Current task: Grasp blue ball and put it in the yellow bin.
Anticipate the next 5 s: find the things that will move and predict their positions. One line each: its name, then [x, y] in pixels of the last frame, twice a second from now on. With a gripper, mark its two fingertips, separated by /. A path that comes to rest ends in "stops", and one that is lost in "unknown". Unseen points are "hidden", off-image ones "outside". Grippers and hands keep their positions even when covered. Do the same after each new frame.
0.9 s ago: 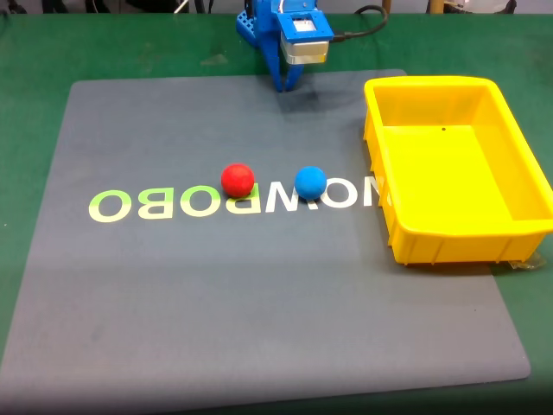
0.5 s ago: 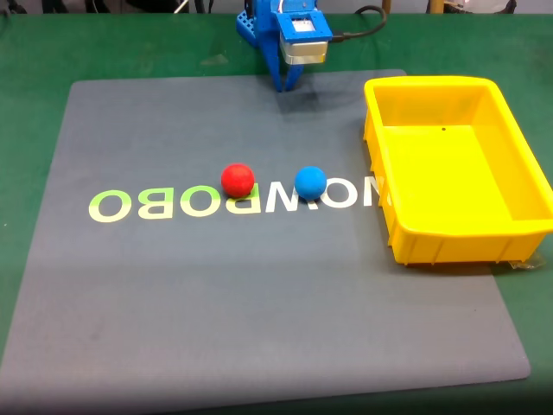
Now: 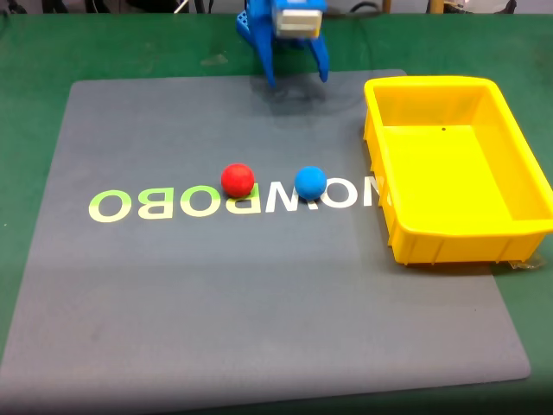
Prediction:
blue ball: [310, 182] [310, 182] [310, 182] [310, 182] [310, 182] [319, 159] [327, 136] [354, 109] [453, 66] [455, 133] [468, 162]
blue gripper: [272, 87]/[325, 81] [264, 96]/[326, 91] [272, 141]/[334, 136] [278, 177]/[338, 171] [282, 199]/[337, 194] [296, 179]/[343, 175] [309, 159]/[348, 156] [342, 134]/[373, 131] [452, 91]/[477, 84] [465, 86]/[508, 70] [368, 69]/[413, 61]

